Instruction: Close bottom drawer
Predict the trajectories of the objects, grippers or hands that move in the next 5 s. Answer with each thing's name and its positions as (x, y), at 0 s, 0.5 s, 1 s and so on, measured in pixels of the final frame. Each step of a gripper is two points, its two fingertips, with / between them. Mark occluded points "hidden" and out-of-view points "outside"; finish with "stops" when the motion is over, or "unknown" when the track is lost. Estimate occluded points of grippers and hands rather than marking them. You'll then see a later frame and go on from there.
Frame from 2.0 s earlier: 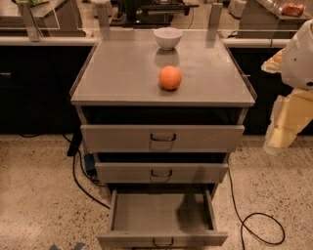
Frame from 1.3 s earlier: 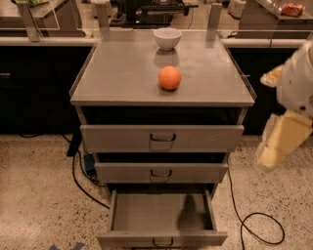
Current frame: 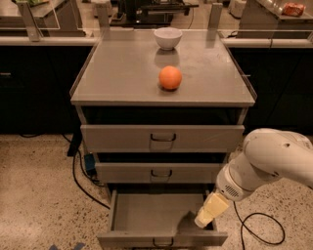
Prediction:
robot gripper with yellow fingers: (200, 225)/(198, 218) (194, 231)/(192, 223) (188, 238)/(187, 230) (191, 233)/(188, 228) (193, 237)/(189, 232) (188, 241)/(185, 237) (184, 246)/(181, 241) (181, 248)/(178, 246) (179, 248)/(177, 244) (180, 245)/(178, 241) (182, 244)/(180, 240)

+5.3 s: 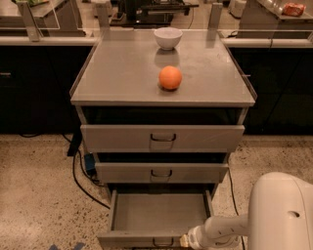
gray drawer with black handle: (161, 218) (161, 218) (161, 218) (161, 213) (161, 212) (161, 210) (161, 206) (161, 203) (161, 202) (161, 194) (161, 194)
robot gripper with yellow fingers: (183, 243)/(181, 239) (184, 242)/(183, 238) (185, 240)/(184, 237) (185, 237)/(184, 234) (185, 236)/(184, 233) (185, 233)/(184, 230) (185, 227)/(184, 224) (184, 223)/(183, 219) (182, 217)/(182, 213) (182, 209)/(181, 206) (182, 208)/(181, 205)

